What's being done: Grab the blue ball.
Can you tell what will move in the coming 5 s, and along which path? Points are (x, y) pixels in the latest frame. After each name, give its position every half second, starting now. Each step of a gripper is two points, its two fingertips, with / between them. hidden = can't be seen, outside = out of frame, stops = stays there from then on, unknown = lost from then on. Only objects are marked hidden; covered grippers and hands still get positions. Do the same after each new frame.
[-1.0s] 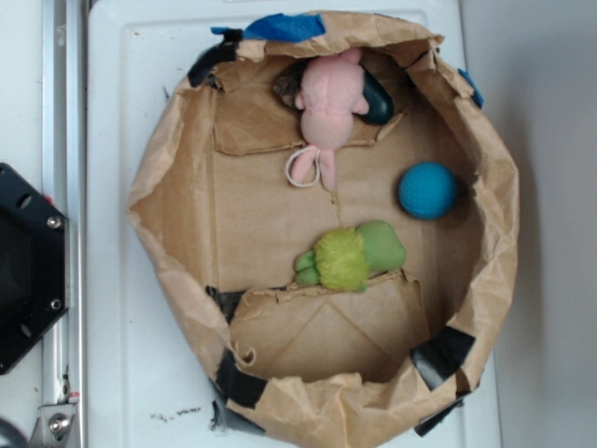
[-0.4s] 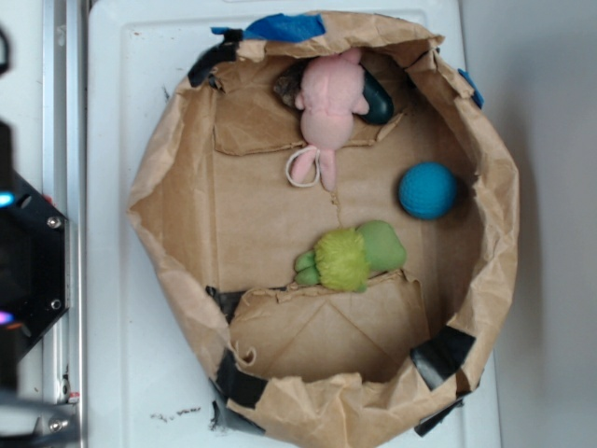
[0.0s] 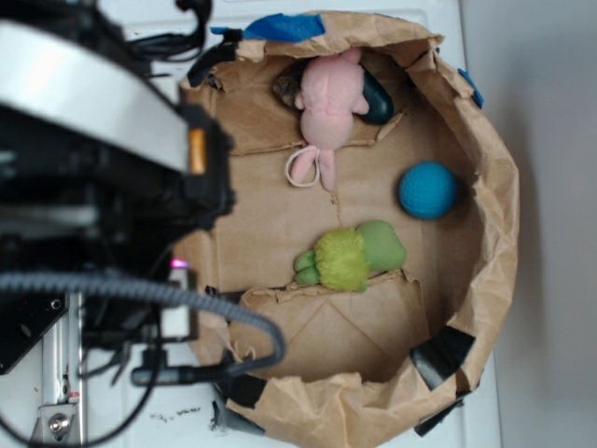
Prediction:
green plush toy: (352, 255) (352, 255) (352, 255) (352, 255) (352, 255) (352, 255) (352, 255) (360, 255) (368, 256) (360, 248) (345, 252)
robot's right gripper: (182, 144)/(189, 279) (308, 144)/(312, 251) (338, 166)/(345, 256) (366, 154)/(374, 242) (400, 144)/(411, 231) (418, 154)/(429, 239) (406, 164)/(414, 246) (395, 174)/(402, 254) (418, 166)/(422, 244) (416, 152)/(420, 230) (396, 160)/(397, 242)

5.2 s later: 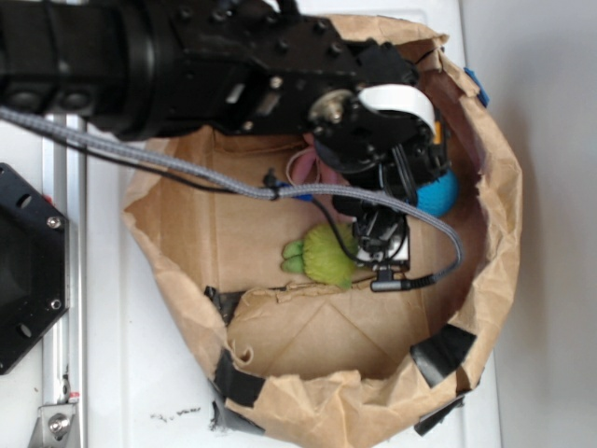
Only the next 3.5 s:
robot's right gripper: (395, 149)/(399, 234) (388, 118)/(407, 200) (389, 134)/(401, 215) (402, 146)/(411, 228) (415, 144)/(423, 225) (425, 144)/(431, 224) (431, 154)/(433, 212) (432, 161)/(432, 206)

